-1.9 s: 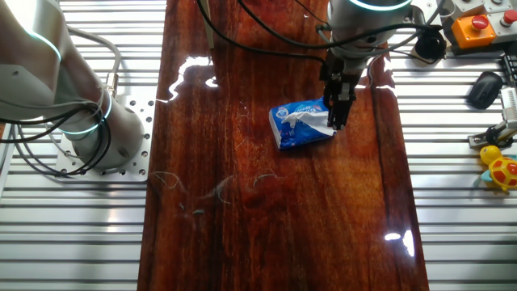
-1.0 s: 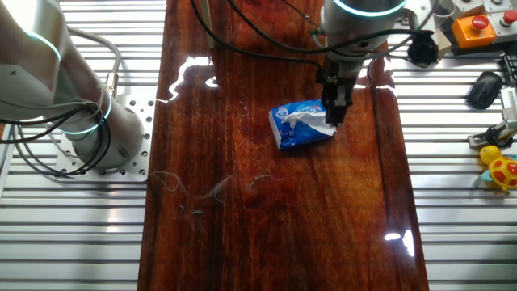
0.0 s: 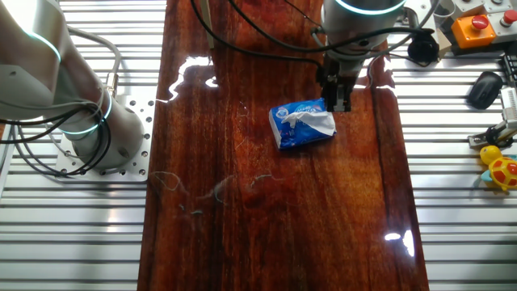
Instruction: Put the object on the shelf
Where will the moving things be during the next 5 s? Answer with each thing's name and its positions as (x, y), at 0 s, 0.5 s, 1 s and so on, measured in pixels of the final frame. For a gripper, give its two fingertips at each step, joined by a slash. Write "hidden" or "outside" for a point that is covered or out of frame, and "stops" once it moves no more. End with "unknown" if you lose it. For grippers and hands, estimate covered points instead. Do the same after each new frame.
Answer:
gripper: (329, 104)/(329, 108) (330, 104)/(330, 108) (329, 104)/(330, 108) (329, 104)/(330, 108) (329, 105)/(329, 108) (332, 107)/(332, 107) (328, 107)/(328, 107) (325, 111)/(325, 111) (319, 114)/(320, 115) (312, 104)/(316, 118) (308, 106)/(312, 121)

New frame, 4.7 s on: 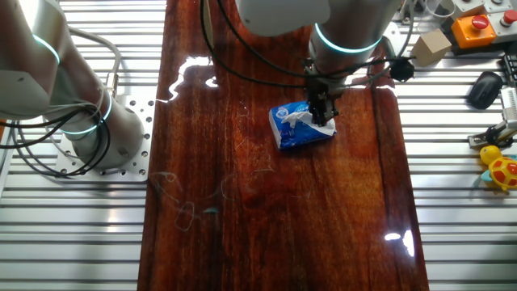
blue tissue pack: (302, 124) (302, 124) (302, 124) (302, 123) (303, 123) (303, 120) (300, 114) (299, 110) (301, 103) (305, 92) (308, 81)
gripper: (311, 105)/(315, 120) (306, 106)/(310, 121) (306, 107)/(310, 120) (308, 113)/(308, 113) (307, 109)/(307, 109) (309, 103)/(309, 103) (307, 96)/(307, 96) (302, 91)/(302, 91) (306, 82)/(306, 82) (317, 69)/(317, 69) (315, 55)/(315, 55)

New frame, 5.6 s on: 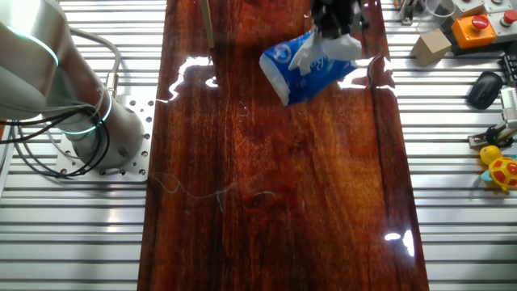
blue tissue pack: (307, 66) (304, 63) (305, 62) (306, 61) (308, 61) (303, 38) (295, 8) (295, 5) (278, 0) (263, 1) hidden
gripper: (316, 39)/(316, 39) (311, 37)/(311, 37) (315, 34)/(315, 34) (314, 35)/(314, 35) (315, 34)/(315, 34) (308, 3)/(308, 3) outside outside outside outside outside

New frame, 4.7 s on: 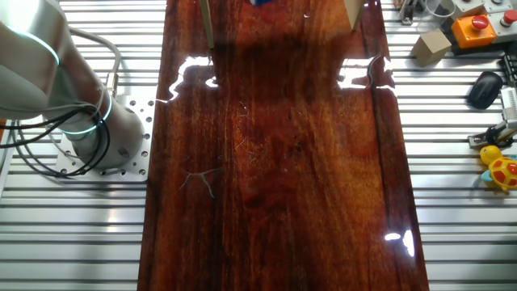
small wooden block: (431, 48) (431, 48) (431, 48) (431, 48) (431, 48) (431, 48) (431, 48) (431, 48) (431, 48) (431, 48) (445, 43)

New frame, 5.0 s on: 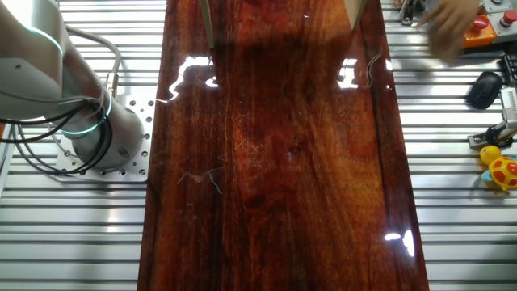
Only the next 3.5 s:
gripper: outside outside outside outside (323, 24)/(323, 24) (327, 33)/(327, 33) (334, 62)/(334, 62) (338, 79)/(338, 79)

